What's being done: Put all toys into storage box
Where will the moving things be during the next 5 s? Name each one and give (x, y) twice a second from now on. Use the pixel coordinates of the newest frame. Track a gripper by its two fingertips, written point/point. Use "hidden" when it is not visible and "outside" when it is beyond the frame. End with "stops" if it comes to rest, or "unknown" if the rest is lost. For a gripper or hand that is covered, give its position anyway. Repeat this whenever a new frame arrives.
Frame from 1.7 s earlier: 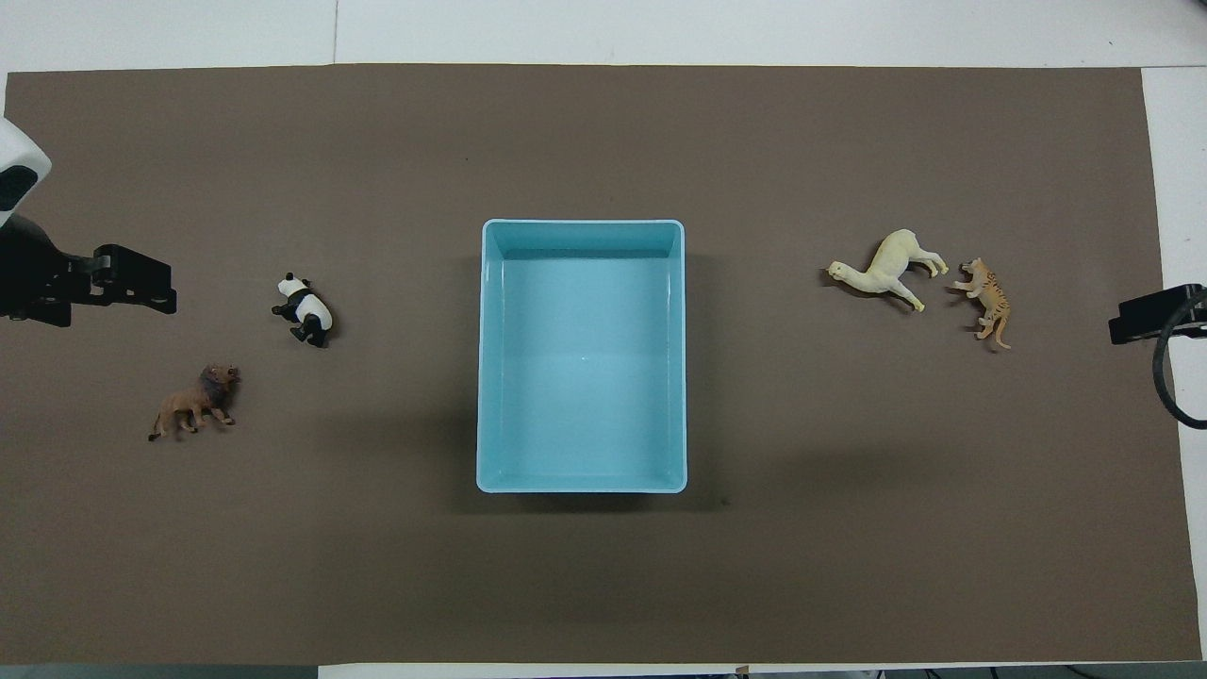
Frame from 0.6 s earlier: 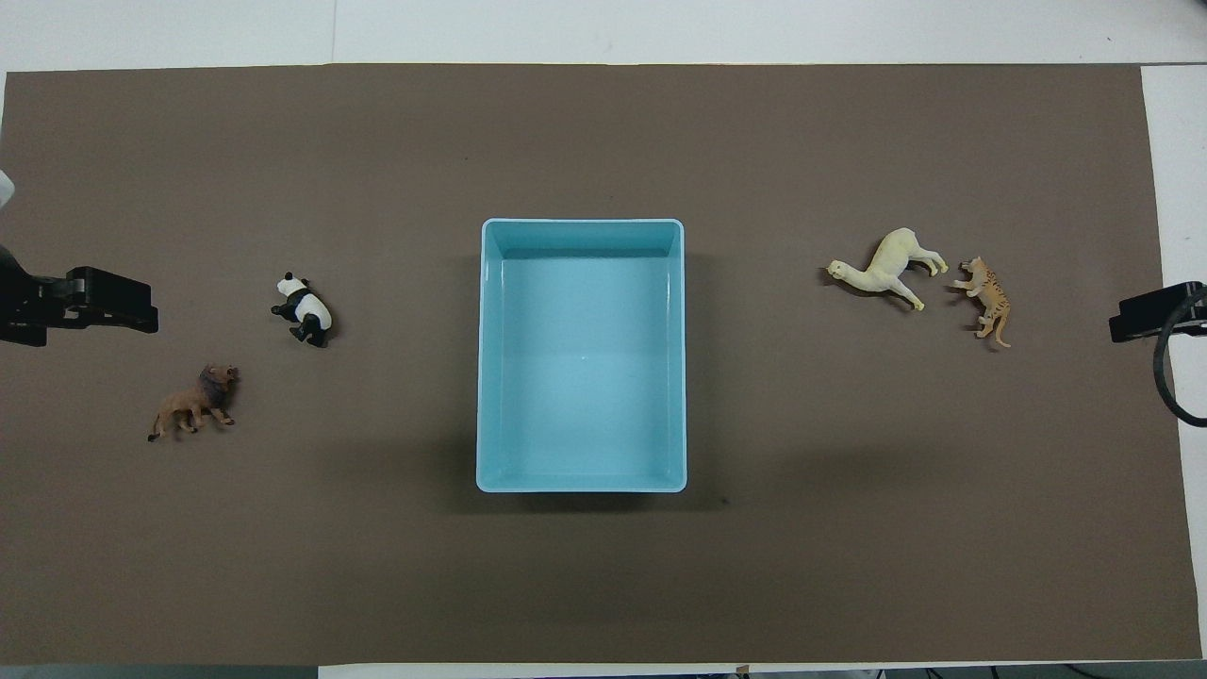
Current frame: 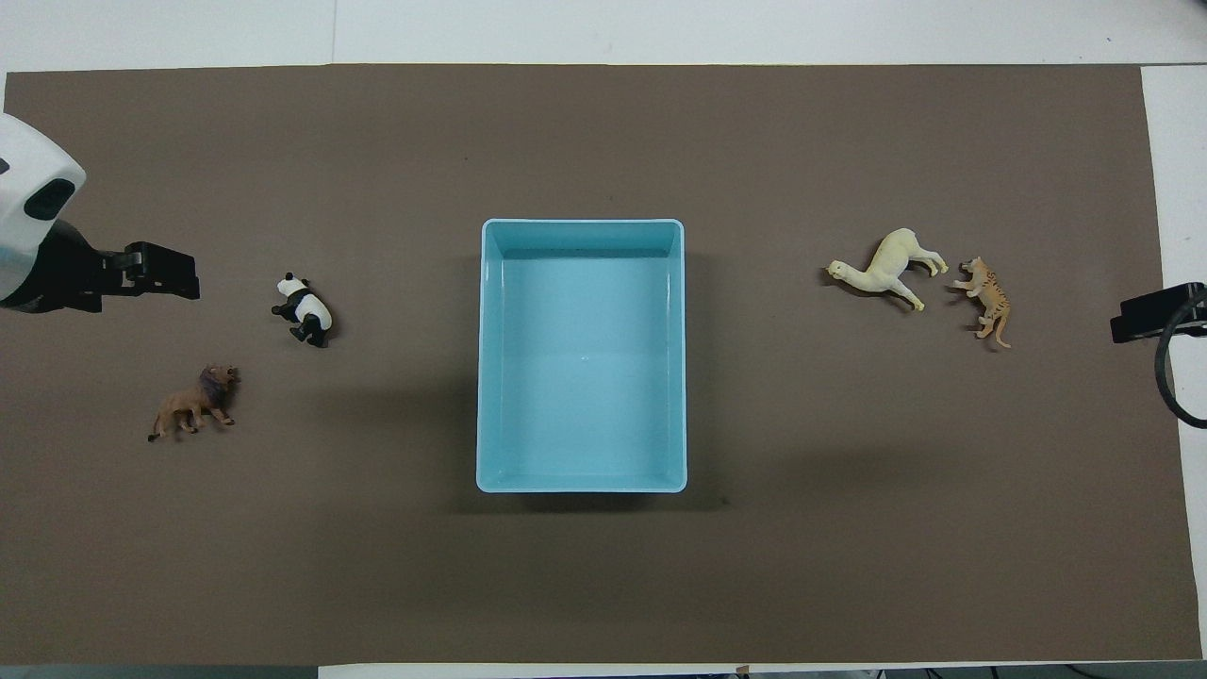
toy panda: (305, 311) (305, 311) (305, 311) (302, 308) (333, 297) (463, 297) (542, 334) stops
orange toy tiger: (986, 300) (986, 300) (986, 300) (986, 300) (986, 300) (986, 300) (986, 300) (986, 300) (985, 300) (979, 297) (954, 287)
robot's left gripper: (185, 288)/(92, 301) (230, 283)/(154, 308) (306, 293)/(247, 330) (333, 300)/(289, 336) (314, 277)/(290, 300) (525, 289)/(504, 318) (553, 308)/(527, 343) (532, 301)/(484, 359) (329, 288)/(253, 327) (224, 361)/(150, 354) (197, 382)/(131, 355)
robot's right gripper: outside/(1121, 332) outside/(1123, 332) outside/(1130, 332) (1190, 322)/(1089, 304) (1120, 279)/(1033, 270) (1087, 261)/(1017, 293) (1030, 287)/(968, 311) (1013, 301)/(954, 320) (1000, 302)/(965, 312) (1003, 301)/(979, 305) (920, 285)/(890, 278)

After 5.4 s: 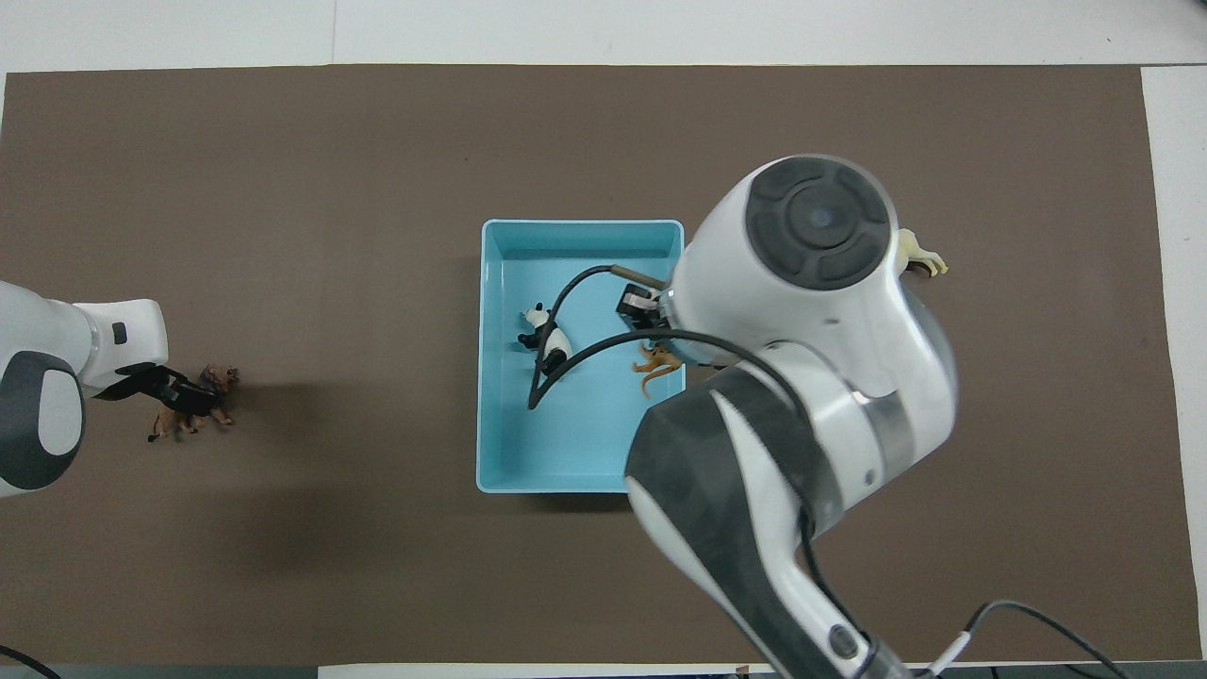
brown toy lion: (198, 402) (198, 404) (198, 405) (226, 379) (352, 355) (495, 352) (548, 355) stops
orange toy tiger: (662, 355) hidden hidden (613, 375) stops
robot's left gripper: (206, 396)/(148, 363) (213, 411)/(159, 383) (206, 405)/(177, 394) (221, 365)/(187, 363) (382, 319)/(346, 333) (535, 323)/(505, 341) (554, 312)/(493, 350) (407, 265)/(341, 316) (197, 278)/(110, 312) (167, 299)/(68, 320) (146, 283)/(46, 293)
robot's right gripper: (690, 351)/(660, 338) (630, 385)/(593, 368) (687, 389)/(609, 365) (898, 277)/(815, 273) (953, 290)/(896, 256) (1027, 280)/(969, 230) (959, 271)/(922, 210) (936, 269)/(902, 212) (917, 275)/(882, 219) (909, 284)/(875, 231) (894, 280)/(876, 256)

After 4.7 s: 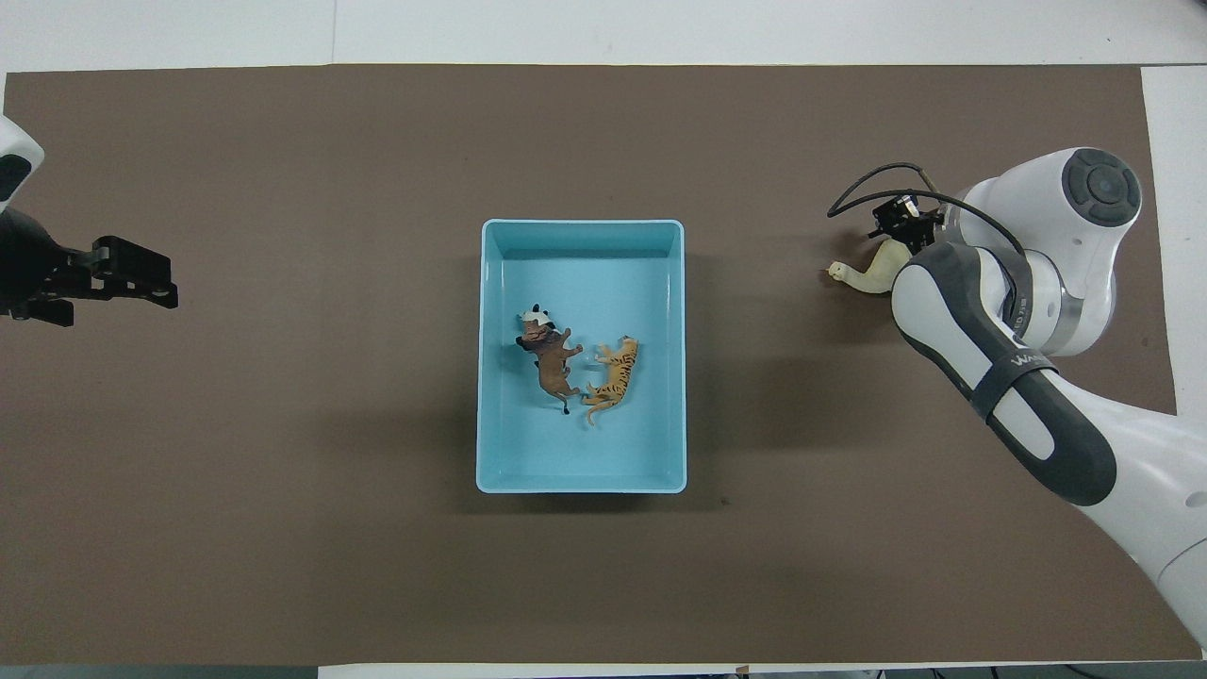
orange toy tiger: (613, 375) (613, 375) (613, 375) (613, 379) (605, 411) stops
cream toy llama: (890, 268) (872, 270) (661, 300) (605, 345) (624, 304) stops
robot's left gripper: (164, 295)/(66, 311) (145, 285)/(46, 292) (154, 287)/(55, 291) stops
robot's right gripper: (903, 279)/(877, 239) (875, 278)/(856, 252) (668, 322)/(656, 290) (629, 353)/(614, 313) (663, 360)/(630, 290) (841, 295)/(777, 240) (841, 295)/(777, 240) (887, 287)/(814, 240) (892, 287)/(817, 243) (892, 287)/(817, 243) (910, 285)/(829, 249)

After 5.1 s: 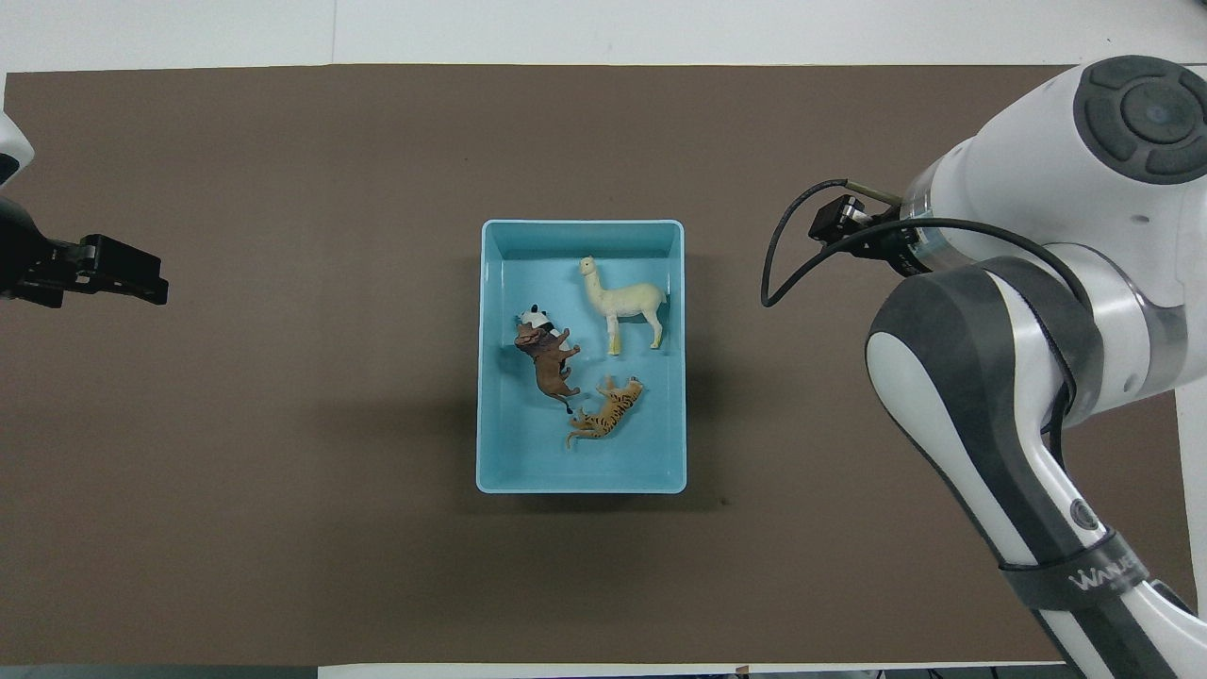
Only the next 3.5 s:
robot's right gripper: (909, 285)/(829, 250) (916, 285)/(833, 253) (916, 285)/(833, 253) (1005, 289)/(910, 274) (1191, 313)/(1085, 306) (1177, 313)/(1073, 306) (1191, 307)/(1086, 304) (1191, 312)/(1086, 308)

